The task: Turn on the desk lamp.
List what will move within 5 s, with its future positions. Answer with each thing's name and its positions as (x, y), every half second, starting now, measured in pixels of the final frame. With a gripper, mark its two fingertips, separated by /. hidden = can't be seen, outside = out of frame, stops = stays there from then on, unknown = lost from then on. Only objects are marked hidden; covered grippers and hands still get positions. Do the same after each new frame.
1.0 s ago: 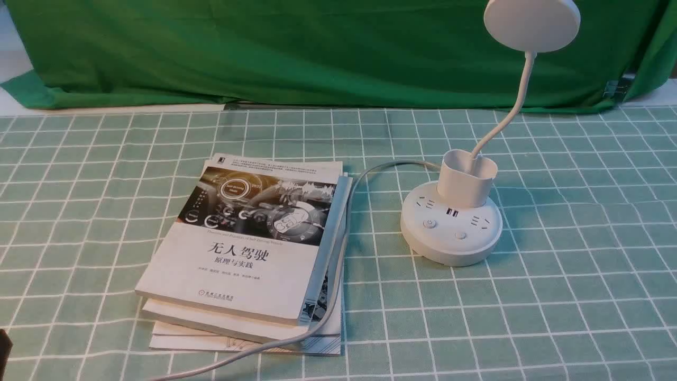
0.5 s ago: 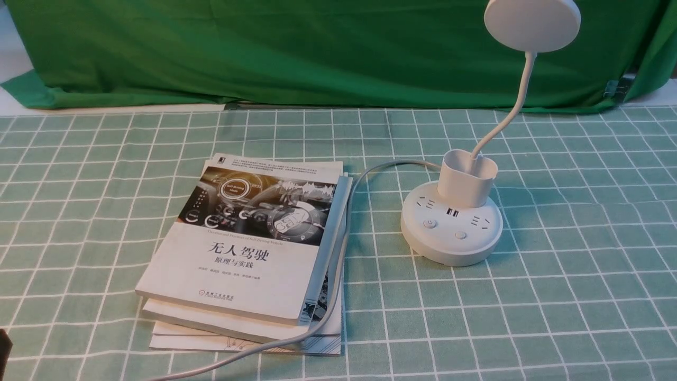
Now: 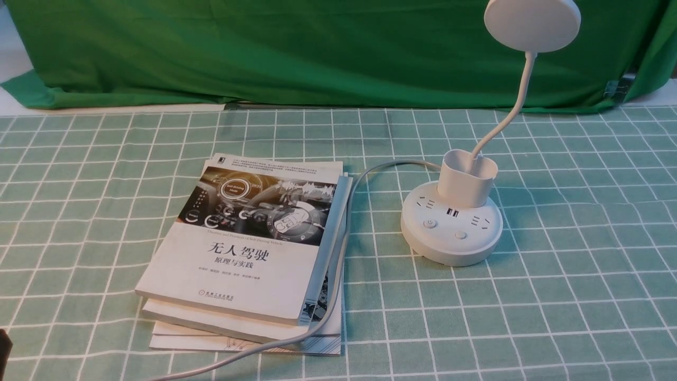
robot's right gripper: outside outside outside outside (531, 211)/(533, 211) (468, 222)/(470, 221) (464, 229)/(466, 228) (462, 232)/(464, 231) (461, 238)/(462, 237) (495, 210)/(497, 209) (625, 215)/(631, 214)

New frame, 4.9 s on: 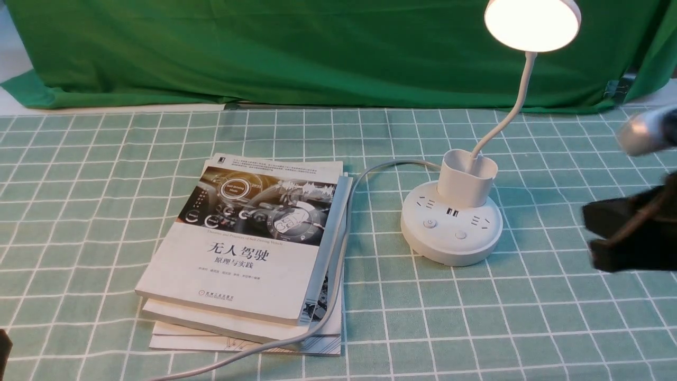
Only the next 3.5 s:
robot's right gripper: (590, 216)/(594, 214) outside outside outside outside stops

